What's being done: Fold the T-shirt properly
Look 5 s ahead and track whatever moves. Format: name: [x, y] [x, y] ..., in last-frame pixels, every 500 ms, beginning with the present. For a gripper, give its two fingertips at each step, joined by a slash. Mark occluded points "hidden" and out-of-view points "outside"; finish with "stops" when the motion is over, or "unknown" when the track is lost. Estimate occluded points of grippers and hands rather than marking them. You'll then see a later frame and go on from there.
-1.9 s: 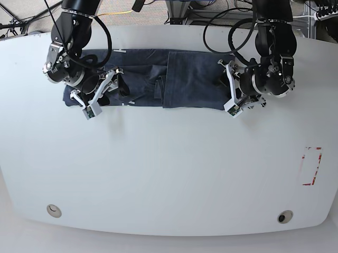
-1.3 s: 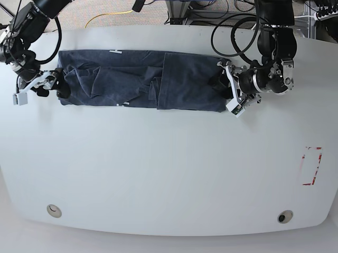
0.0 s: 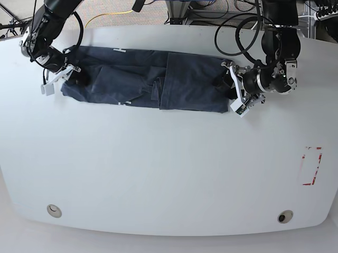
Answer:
dark blue T-shirt: [147, 80] [145, 80] [142, 93] [141, 104] [144, 104] [144, 104] [144, 103] stops
robot's left gripper: [227, 97]/[216, 88] [226, 97]/[215, 88] [206, 107]/[194, 100] [182, 108]/[171, 104] [182, 108]/[171, 103] [182, 106]/[171, 102] [182, 106]/[171, 102] [208, 110]/[197, 103] [253, 114]/[241, 108] [231, 116]/[220, 106] [179, 112]/[168, 99]
robot's right gripper: [87, 88]/[80, 86] [81, 85]/[79, 85] [80, 112]/[78, 112] [119, 116]/[117, 117] [140, 121]/[137, 122] [154, 118]/[152, 119] [164, 113]/[137, 125] [156, 104]/[129, 117] [175, 92]/[172, 93] [164, 103]/[161, 105] [122, 135]/[119, 137]

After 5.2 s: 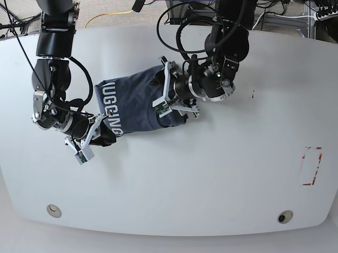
dark blue T-shirt: [142, 101] [142, 99] [153, 100] [164, 100] [167, 101] [168, 103] [173, 103] [181, 105] [207, 107] [248, 110] [289, 113]
robot's left gripper: [161, 103]/[151, 88] [167, 92]/[158, 78] [190, 118]/[181, 106] [208, 142]/[200, 130] [206, 149]/[197, 134] [189, 109]/[181, 95] [212, 123]/[204, 110] [204, 141]/[195, 125] [186, 133]/[166, 120] [201, 123]/[181, 116] [286, 127]/[269, 120]
robot's right gripper: [114, 143]/[111, 145] [121, 126]/[118, 127] [115, 104]/[112, 105] [131, 101]/[128, 103] [134, 88]/[130, 90] [137, 88]/[134, 90] [141, 84]/[138, 86] [164, 82]/[161, 84] [118, 90]/[115, 91] [101, 93]/[97, 94] [98, 95]/[94, 96]

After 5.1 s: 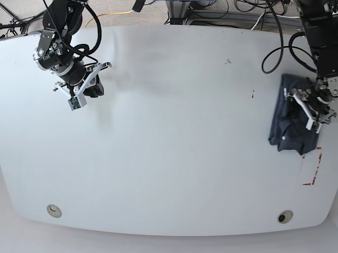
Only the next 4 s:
dark blue T-shirt: [297, 114] [326, 100] [331, 99] stops
robot's left gripper: [305, 123]/[288, 116] outside/[323, 105] outside/[326, 128] [287, 140]/[268, 131] [264, 85]/[243, 78] [254, 11]/[234, 5] [249, 1]/outside [246, 4]/[232, 3] [251, 7]/[236, 5]
robot's right gripper: [100, 96]/[96, 97] [100, 94]/[96, 96] [99, 99]/[95, 100] [95, 104]/[91, 105] [85, 65]/[81, 66] [95, 12]/[91, 12] outside outside outside

